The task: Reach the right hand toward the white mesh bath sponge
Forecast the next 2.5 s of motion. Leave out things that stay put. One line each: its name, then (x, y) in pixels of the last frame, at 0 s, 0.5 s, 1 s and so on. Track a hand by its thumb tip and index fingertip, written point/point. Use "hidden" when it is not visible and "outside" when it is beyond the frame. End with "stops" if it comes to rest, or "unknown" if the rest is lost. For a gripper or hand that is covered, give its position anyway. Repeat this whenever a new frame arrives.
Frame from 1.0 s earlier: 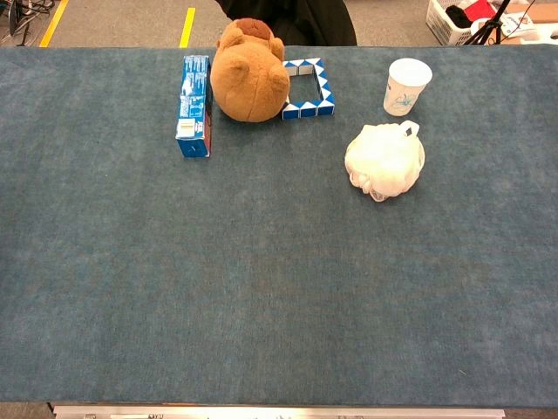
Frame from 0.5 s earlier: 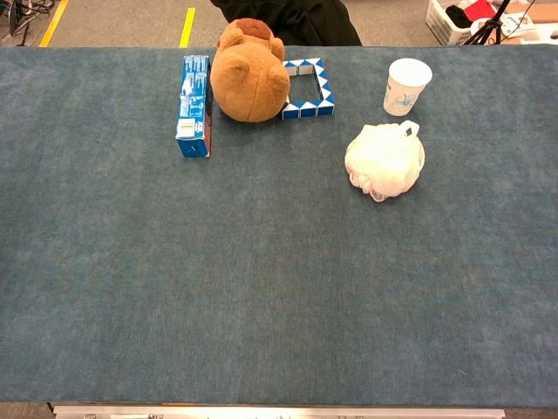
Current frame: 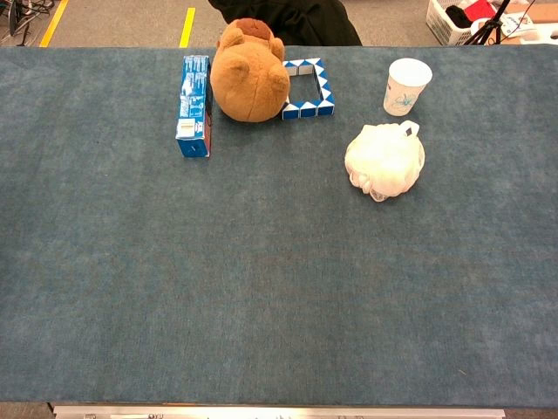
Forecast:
left robot hand: outside outside outside (19, 117)/(6, 112) (52, 135)/(38, 132) (75, 141)/(61, 136)
right robot hand: outside outside (467, 128)/(465, 127) (387, 150)/(384, 149) (376, 162)/(372, 161) (381, 163)/(378, 161)

